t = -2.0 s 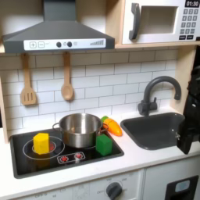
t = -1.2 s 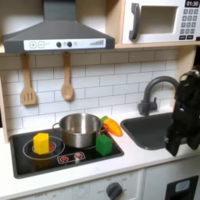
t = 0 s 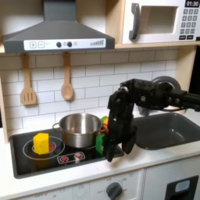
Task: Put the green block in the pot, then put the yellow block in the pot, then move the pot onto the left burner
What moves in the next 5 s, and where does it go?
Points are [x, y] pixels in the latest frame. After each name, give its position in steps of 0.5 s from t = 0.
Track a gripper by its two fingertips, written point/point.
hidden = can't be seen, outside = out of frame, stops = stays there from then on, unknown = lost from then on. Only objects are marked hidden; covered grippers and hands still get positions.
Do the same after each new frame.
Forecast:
green block: [104, 145] [104, 145] [104, 145] [104, 145] [104, 145] [104, 145] [104, 145] [104, 145] [105, 146] [116, 141] [109, 126]
gripper: [110, 158]/[125, 151] [106, 160]/[120, 153] [106, 157]/[120, 151] [105, 157]/[119, 151] [99, 159]/[113, 152] [101, 157]/[115, 151] [100, 151]/[114, 144] [96, 152]/[109, 145] [98, 151]/[105, 147] [111, 147]/[118, 144] [103, 130]/[110, 126]

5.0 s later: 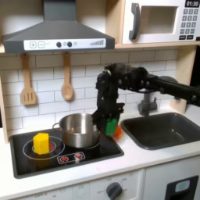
green block: [109, 126] [91, 117] [82, 129] [80, 136] [80, 137] [80, 138] [80, 138] [80, 138] [78, 139] [74, 143] [76, 142]
steel pot: [81, 130] [81, 130] [81, 130] [81, 132] [81, 132] [81, 133] [82, 133] [82, 133] [84, 132] [81, 130] [85, 130]
gripper: [103, 130]/[110, 126] [84, 120]/[90, 116] [76, 134]/[82, 130] [71, 140]/[84, 133] [73, 135]/[86, 128] [70, 129]/[84, 121] [64, 129]/[77, 120] [54, 135]/[67, 125] [45, 146]/[58, 137] [44, 154]/[57, 145] [46, 153]/[59, 144]

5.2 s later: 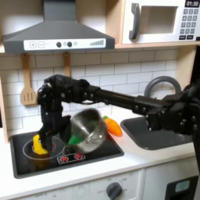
green block: [77, 141] [83, 140] [83, 140] [83, 140] [83, 140] [83, 140] [83, 140] [83, 140] [83, 140] [84, 140] [85, 140]
steel pot: [87, 131] [94, 138] stops
gripper: [49, 148]/[62, 139] [53, 140]/[66, 131] [57, 139]/[71, 130] [64, 135]/[78, 126] [67, 134]/[80, 126] [59, 137]/[74, 131] [60, 138]/[76, 132] [65, 138]/[81, 132] [67, 138]/[82, 132] [67, 137]/[83, 131] [71, 138]/[86, 132]

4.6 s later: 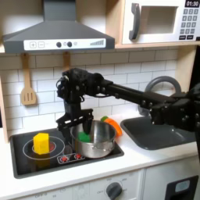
green block: [84, 140] [85, 140] [85, 141] [85, 141] [85, 141] [87, 140] [92, 139] [90, 137] [86, 137] [80, 137] [78, 137]
steel pot: [94, 139] [95, 139] [95, 139] [95, 139] [95, 139] [97, 138] [99, 137] [95, 135] [91, 135] [86, 135] [84, 135]
gripper: [68, 138]/[83, 131] [72, 139]/[87, 132] [73, 139]/[88, 133] [70, 139]/[85, 132] [70, 138]/[83, 133] [76, 137]/[78, 136] [78, 136]/[78, 136] [75, 133]/[75, 133] [72, 134]/[72, 134] [66, 135]/[66, 135] [61, 137]/[68, 133]

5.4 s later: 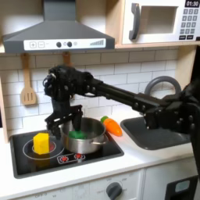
gripper: [58, 135]/[73, 127] [58, 133]/[73, 125] [49, 141]/[65, 132] [46, 150]/[61, 140] [44, 155]/[59, 145] [41, 160]/[56, 150] [42, 158]/[57, 149] [43, 153]/[59, 144] [40, 151]/[55, 143] [39, 150]/[54, 142] [37, 150]/[52, 142]

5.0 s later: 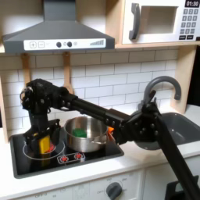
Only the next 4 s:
green block: [80, 136] [80, 136] [80, 136] [82, 136] [85, 137] [86, 137] [86, 137] [87, 136] [90, 135]
yellow block: [41, 143] [41, 143] [44, 144] [52, 140] [59, 135] [63, 131] [68, 126] [76, 124] [85, 123]
steel pot: [86, 134] [86, 134] [86, 134] [89, 134] [91, 134] [92, 134] [93, 134] [93, 134] [96, 133]
gripper: [37, 150]/[52, 142] [36, 151]/[50, 143] [37, 151]/[48, 144] [48, 151]/[59, 144] [54, 141]/[66, 135] [56, 137]/[67, 130] [62, 130]/[74, 124] [73, 129]/[84, 123] [79, 129]/[91, 124]

